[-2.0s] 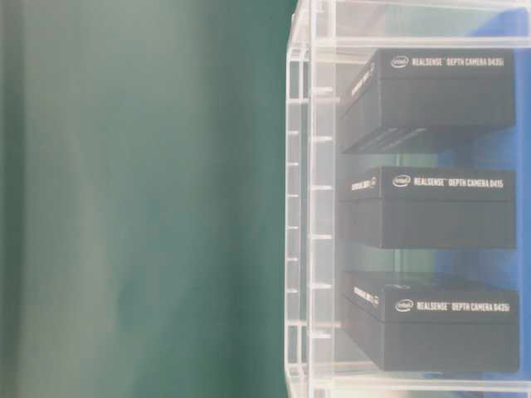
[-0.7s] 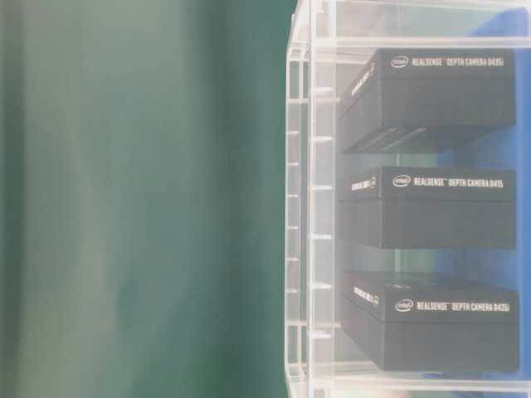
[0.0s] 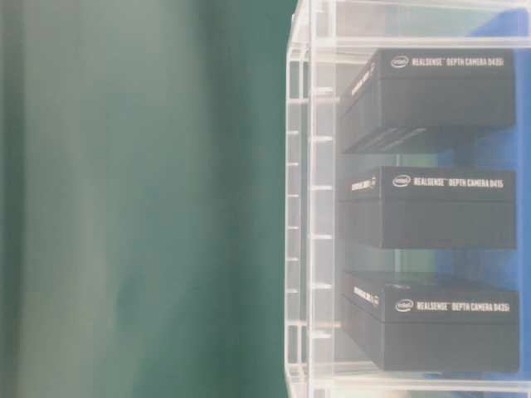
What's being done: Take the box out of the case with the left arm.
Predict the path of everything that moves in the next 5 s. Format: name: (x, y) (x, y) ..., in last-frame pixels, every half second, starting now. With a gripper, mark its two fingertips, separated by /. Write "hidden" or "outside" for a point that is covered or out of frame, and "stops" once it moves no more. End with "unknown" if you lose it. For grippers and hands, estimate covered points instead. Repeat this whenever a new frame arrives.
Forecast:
robot's left gripper: outside outside outside outside outside outside outside outside outside outside/(176, 390) (195, 345)/(180, 253)

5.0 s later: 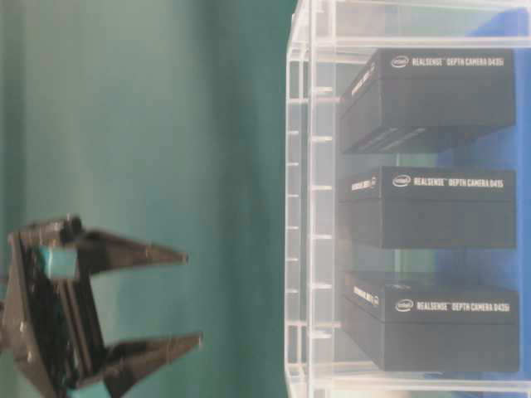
robot's left gripper: (195, 344)/(180, 253) (212, 250)/(194, 156) (216, 245)/(200, 151) (216, 247)/(201, 152) (217, 249)/(202, 154) (233, 257)/(221, 161) (299, 258)/(289, 162) (344, 256)/(333, 161) (379, 253)/(370, 160) (392, 261)/(385, 168) (392, 246)/(386, 183)

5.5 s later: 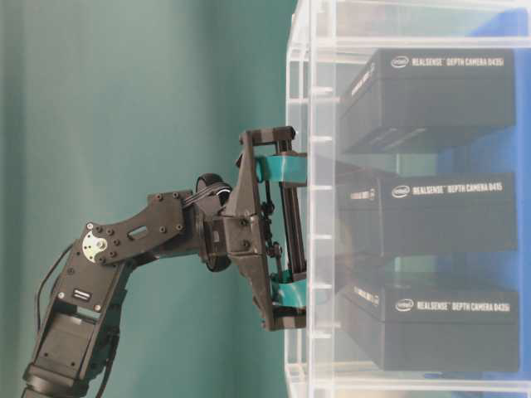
black RealSense D415 box: (429, 215) (339, 213) (254, 213) (191, 218) (168, 221) (168, 221) (168, 221) (168, 222) (162, 215) (135, 202) (97, 213)
robot's left gripper: (391, 246)/(386, 187) (333, 264)/(331, 204) (221, 244)/(214, 184) (162, 251)/(152, 192) (162, 251)/(152, 192) (162, 252)/(152, 193) (162, 252)/(152, 193) (162, 252)/(152, 193) (160, 250)/(150, 189) (136, 245)/(122, 165) (102, 280)/(83, 169)

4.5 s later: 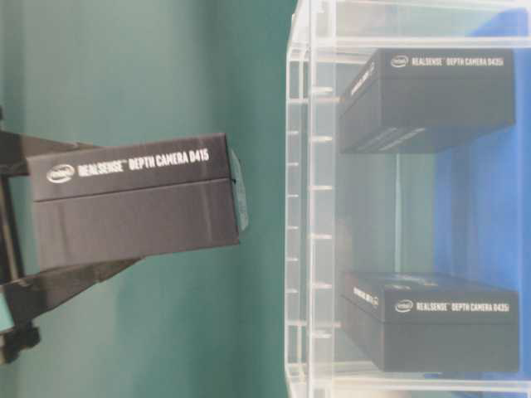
black RealSense D415 box: (137, 201) (98, 211) (76, 243) (174, 272) (474, 287) (498, 289) (514, 263) (516, 255) stops
robot's left gripper: (137, 244)/(123, 166) (103, 278)/(85, 168) (91, 303)/(71, 180) (159, 324)/(146, 202) (418, 339)/(408, 221) (525, 329)/(511, 219) (529, 339)/(514, 197) outside/(513, 176) (420, 324)/(386, 144) (257, 324)/(217, 151) (246, 392)/(210, 224)

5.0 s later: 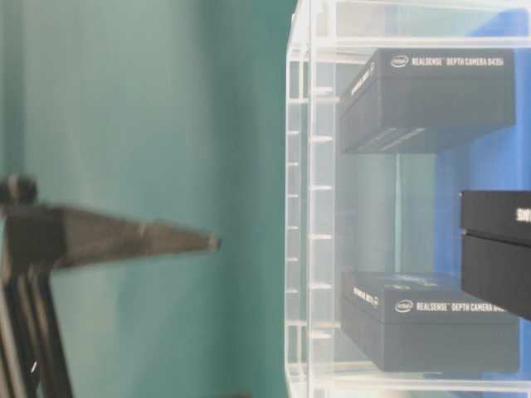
robot's left gripper: outside/(206, 231) outside outside outside outside outside outside outside outside outside/(192, 313) (207, 359)/(193, 266)

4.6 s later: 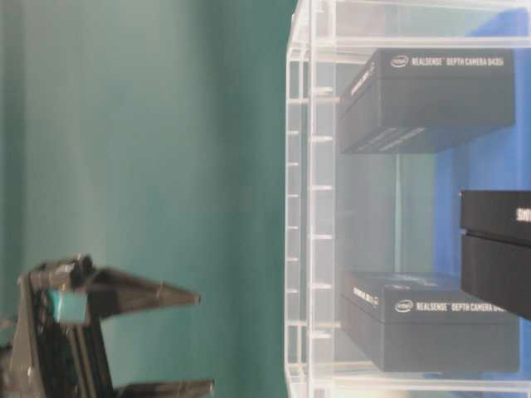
black RealSense D435i box: (430, 322) (430, 322) (430, 322) (430, 322) (430, 322) (429, 319) (429, 317) (429, 316) (429, 317) (422, 324) (388, 343)
robot's left gripper: (205, 387)/(191, 294) (207, 359)/(194, 266) (209, 358)/(197, 265) (210, 358)/(197, 264) (218, 358)/(206, 265) (296, 362)/(286, 271) (365, 349)/(356, 261) (379, 347)/(371, 258) (378, 336)/(374, 279) (378, 337)/(374, 280) (330, 361)/(330, 302)

